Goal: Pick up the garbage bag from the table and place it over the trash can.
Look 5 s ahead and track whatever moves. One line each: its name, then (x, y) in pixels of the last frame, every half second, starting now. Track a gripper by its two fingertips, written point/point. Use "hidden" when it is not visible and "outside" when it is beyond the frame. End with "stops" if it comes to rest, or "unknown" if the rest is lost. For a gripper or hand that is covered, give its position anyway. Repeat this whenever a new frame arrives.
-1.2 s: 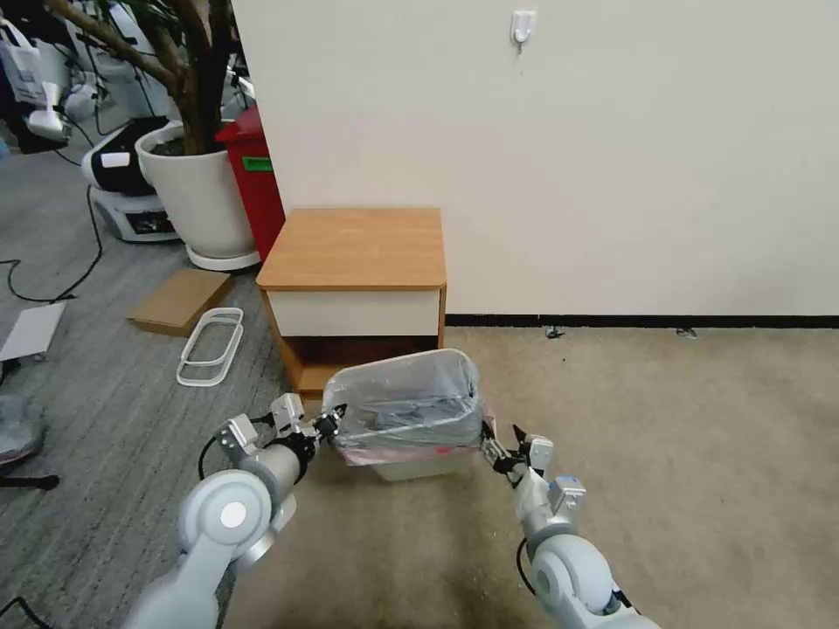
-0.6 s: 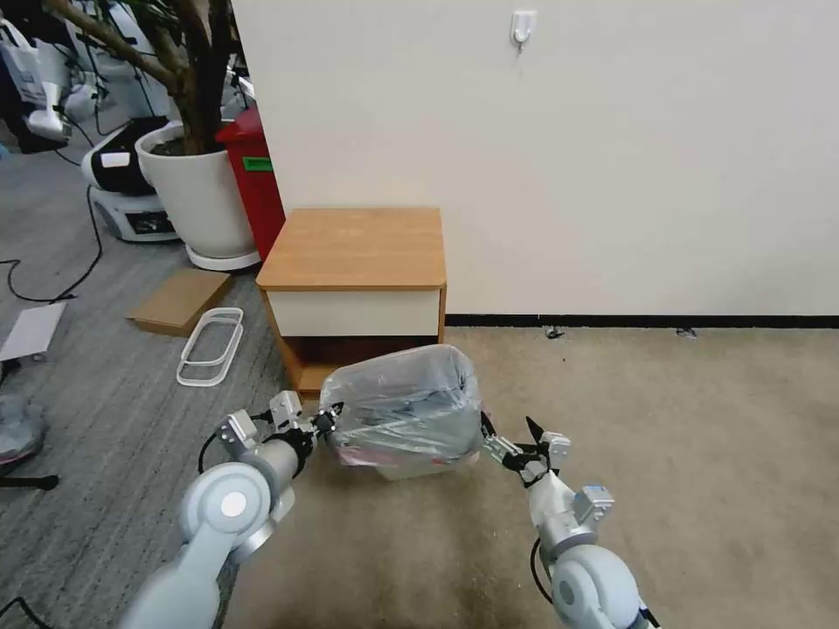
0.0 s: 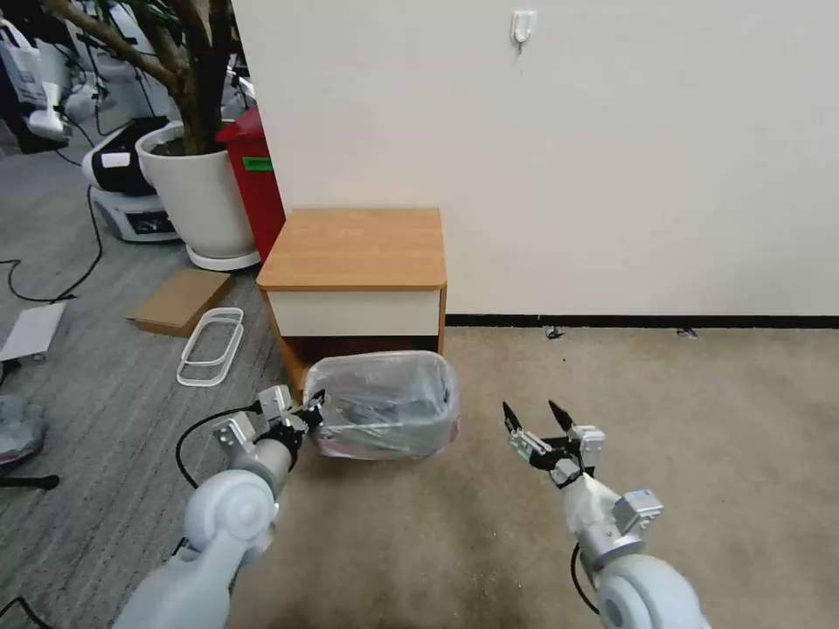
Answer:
pale green trash can: (384, 405) (394, 416) (407, 435) (418, 448) (421, 453) (423, 459) (426, 462) (428, 463) (428, 462) (425, 459) (421, 457)
translucent gray garbage bag: (383, 405) (394, 414) (407, 432) (418, 446) (421, 451) (423, 456) (426, 459) (428, 461) (428, 460) (425, 458) (421, 455)
robot's left gripper: (321, 394)/(324, 392) (334, 388)/(338, 388) (351, 396)/(355, 397) (361, 406)/(365, 408) (367, 410)/(371, 411) (370, 412)/(373, 413) (371, 412)/(374, 413) (373, 412)/(377, 413) (377, 413)/(381, 414) (375, 412)/(379, 413) (368, 409)/(372, 410)
robot's right gripper: (551, 403)/(506, 405) (455, 408)/(437, 419) (420, 450)/(420, 450) (423, 451)/(423, 452) (420, 446)/(420, 446) (418, 446)/(418, 446) (423, 451)/(423, 452) (426, 456)/(426, 456) (429, 453)/(429, 453) (427, 451)/(427, 451) (415, 448)/(415, 448)

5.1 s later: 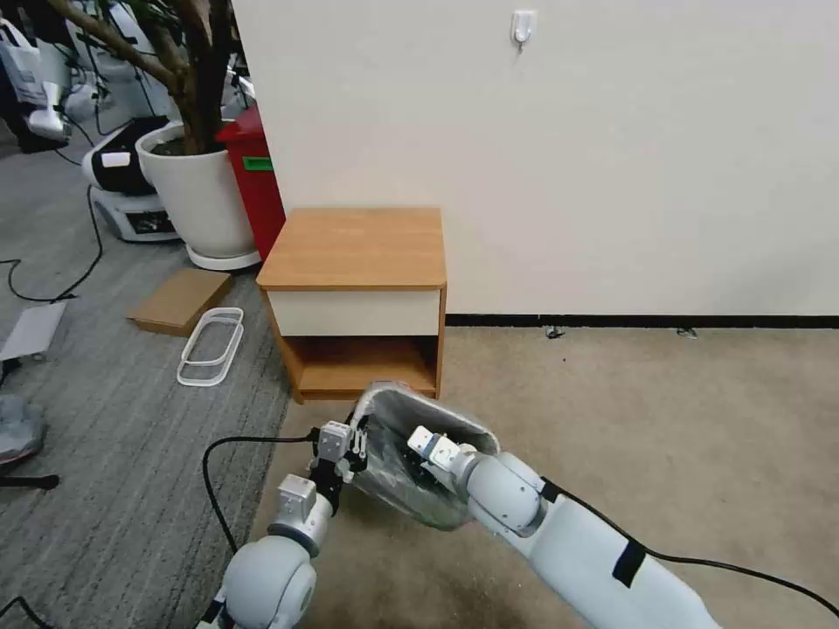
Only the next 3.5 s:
robot's left gripper: (366, 408)/(369, 409) (354, 411)/(357, 411) (362, 433)/(365, 432) (360, 445)/(367, 442) (346, 446)/(377, 434) (294, 393)/(348, 393) (236, 416)/(300, 416) (241, 422)/(305, 423)
robot's right gripper: (415, 446)/(415, 447) (432, 414)/(431, 414) (518, 336)/(515, 337) (552, 339)/(514, 349) (563, 343)/(503, 357) (615, 340)/(549, 346) (679, 392)/(607, 388) (664, 407)/(595, 404)

